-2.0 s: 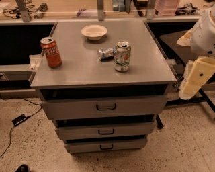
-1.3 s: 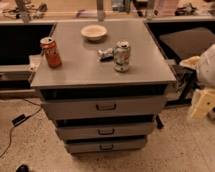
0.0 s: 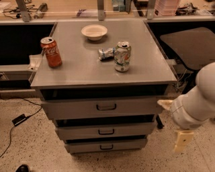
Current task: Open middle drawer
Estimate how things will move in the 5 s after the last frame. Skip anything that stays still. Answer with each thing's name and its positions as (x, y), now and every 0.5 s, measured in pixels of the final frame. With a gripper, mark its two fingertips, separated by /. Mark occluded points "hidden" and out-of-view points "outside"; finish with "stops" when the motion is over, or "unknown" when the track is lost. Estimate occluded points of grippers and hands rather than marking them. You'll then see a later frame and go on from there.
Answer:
robot gripper: (158, 102)/(176, 153) (152, 111)/(167, 159) (146, 120)/(157, 164) (143, 124)/(149, 163) (144, 120)/(145, 154) (139, 118)/(140, 150) (137, 119)/(138, 145) (135, 123)/(136, 140) (134, 126)/(134, 135) (134, 121)/(136, 142) (135, 117)/(139, 149)

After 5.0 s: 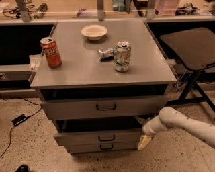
gray drawer with black handle: (105, 131) (106, 132) (106, 136) (106, 137) (106, 137) (106, 137) (106, 137) (106, 138) (106, 139) (107, 141) (107, 144)
robot gripper: (135, 117)/(139, 149) (131, 129)/(136, 152) (130, 136)/(137, 160) (130, 139)/(137, 160) (129, 139)/(139, 163) (129, 134)/(143, 167) (129, 133)/(143, 168) (130, 139)/(140, 166) (131, 142)/(137, 160) (131, 146)/(137, 159) (134, 152)/(143, 171)

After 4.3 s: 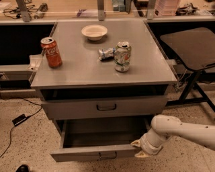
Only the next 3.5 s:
gray drawer with black handle: (106, 140) (107, 143) (107, 144) (107, 144) (107, 145) (107, 147) (107, 150) (107, 152)
robot gripper: (131, 144)/(135, 156) (133, 150)/(141, 167) (132, 147)/(146, 171) (131, 144)/(148, 171) (134, 152)/(145, 171) (137, 157)/(146, 171) (139, 159)/(152, 171) (140, 161)/(156, 171)

